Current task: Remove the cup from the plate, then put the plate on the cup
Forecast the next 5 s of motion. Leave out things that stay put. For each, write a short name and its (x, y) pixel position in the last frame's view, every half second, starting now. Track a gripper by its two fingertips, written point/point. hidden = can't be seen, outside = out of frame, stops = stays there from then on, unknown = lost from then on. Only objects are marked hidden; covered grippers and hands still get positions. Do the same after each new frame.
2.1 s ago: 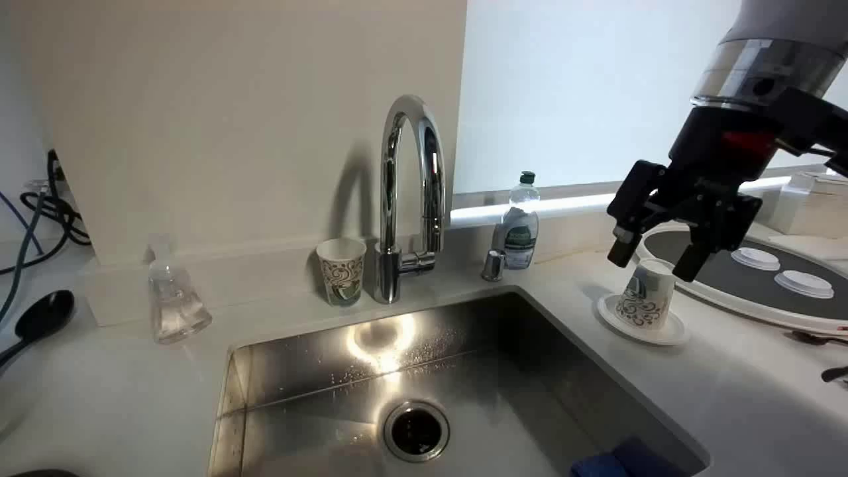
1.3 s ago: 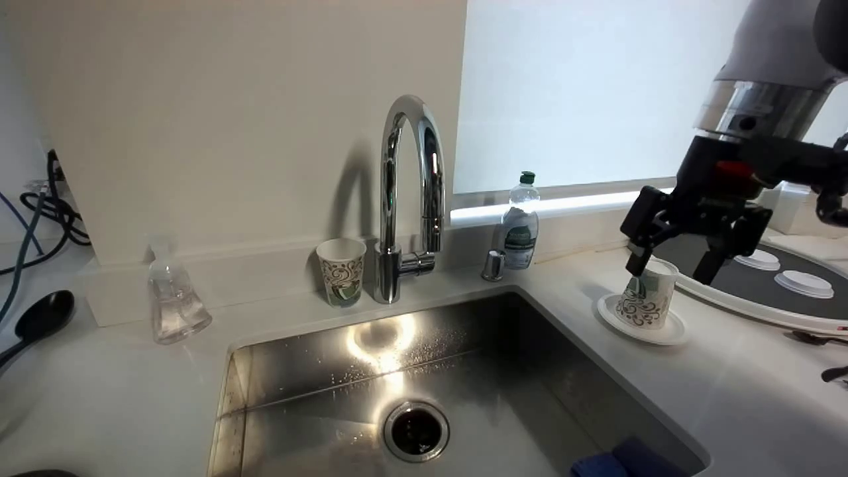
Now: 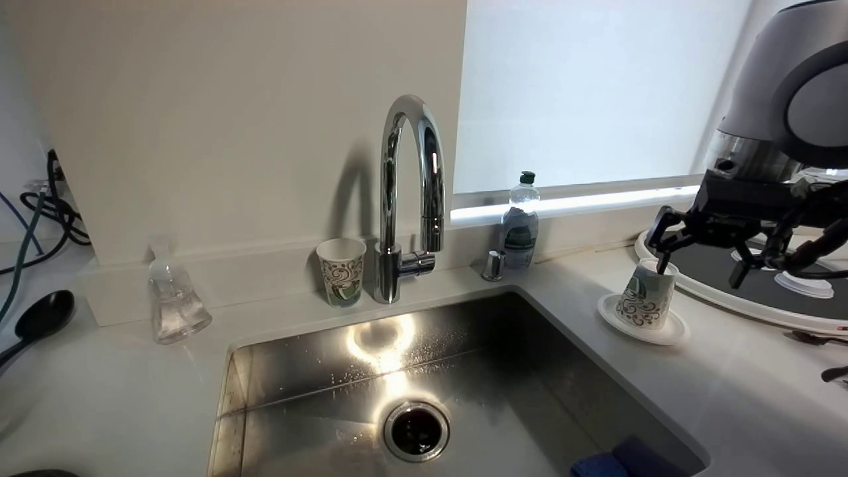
gripper: (730, 285)/(663, 273) (726, 291)/(661, 274) (727, 291)/(665, 270) (707, 290)/(675, 278) (719, 291)/(666, 269) (717, 294)/(664, 274) (693, 285)/(663, 272) (709, 291)/(652, 267) (711, 290)/(655, 266) (707, 289)/(661, 269) (679, 277)/(666, 271)

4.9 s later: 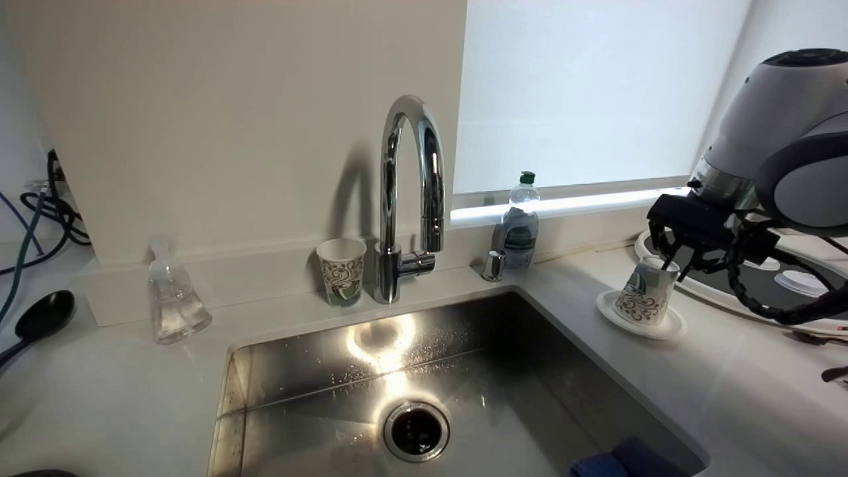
patterned paper cup: (645, 293) (630, 284) (606, 257) (583, 268) (560, 280) (570, 281) (580, 282) stops
gripper: (682, 279)/(665, 271) (667, 270)/(666, 269) (642, 242)/(640, 241) (606, 242)/(605, 241) (590, 260)/(589, 260) (606, 260)/(604, 260) (628, 256)/(603, 251) (680, 244)/(627, 233) (722, 287)/(661, 272) (738, 327)/(673, 306) (738, 327)/(673, 307)

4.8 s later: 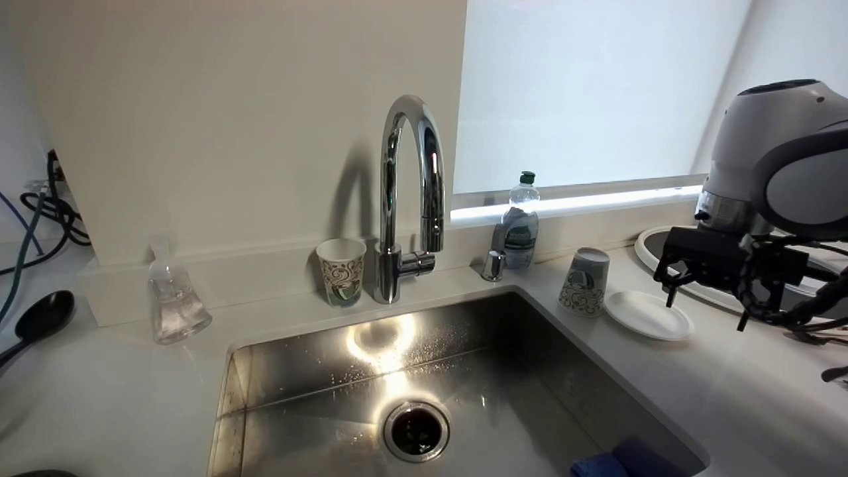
small white plate: (648, 315) (648, 315) (648, 315) (648, 315) (648, 315) (651, 317) (653, 318) (654, 315) (657, 305) (663, 283) (665, 260)
gripper: (738, 326)/(673, 306) (733, 333)/(671, 309) (717, 330)/(660, 304) (717, 341)/(660, 315) (713, 347)/(665, 325) (708, 351)/(671, 334) (690, 341)/(680, 336) (687, 336)/(685, 335) (697, 318)/(695, 317) (703, 291)/(702, 290) (704, 269)/(702, 268)

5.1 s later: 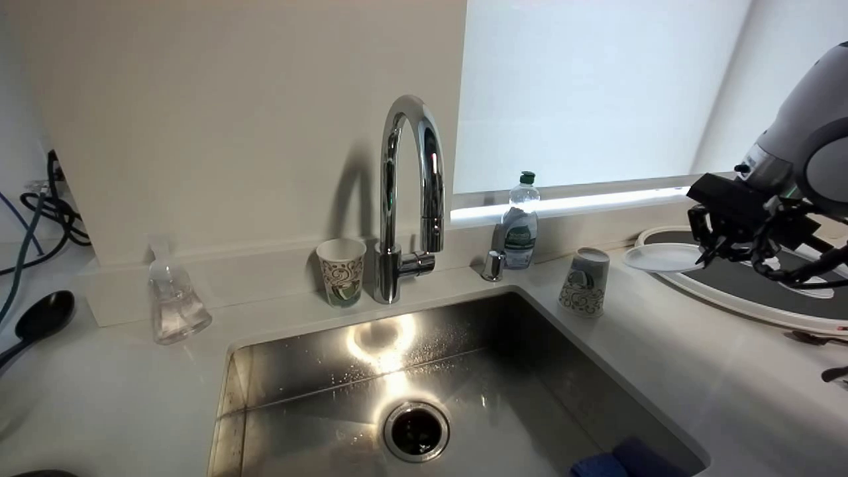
small white plate: (665, 257) (656, 236) (643, 231) (630, 228) (618, 232) (608, 239) (601, 240) (595, 243) stops
gripper: (703, 266)/(702, 265) (695, 245)/(694, 244) (680, 240)/(679, 239) (666, 240)/(665, 239) (654, 243)/(653, 242) (645, 251)/(644, 250) (638, 255)/(637, 254) (629, 255)/(628, 254) stops

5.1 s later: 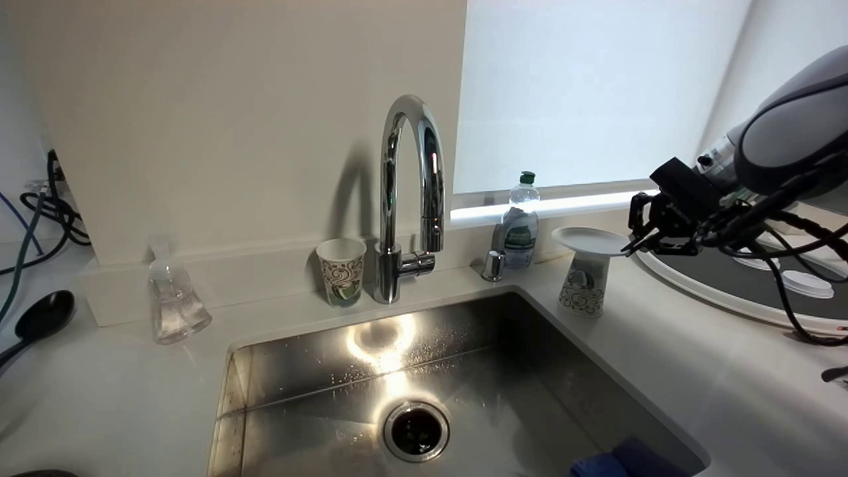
gripper: (627, 255)/(625, 254) (627, 254)/(625, 253) (627, 254)/(626, 253) (625, 255)/(624, 254) (626, 257)/(625, 256) (628, 257)/(627, 256) (628, 257)/(627, 256) (634, 263)/(621, 250) (650, 271)/(616, 237) (655, 271)/(615, 235) (673, 270)/(627, 238)

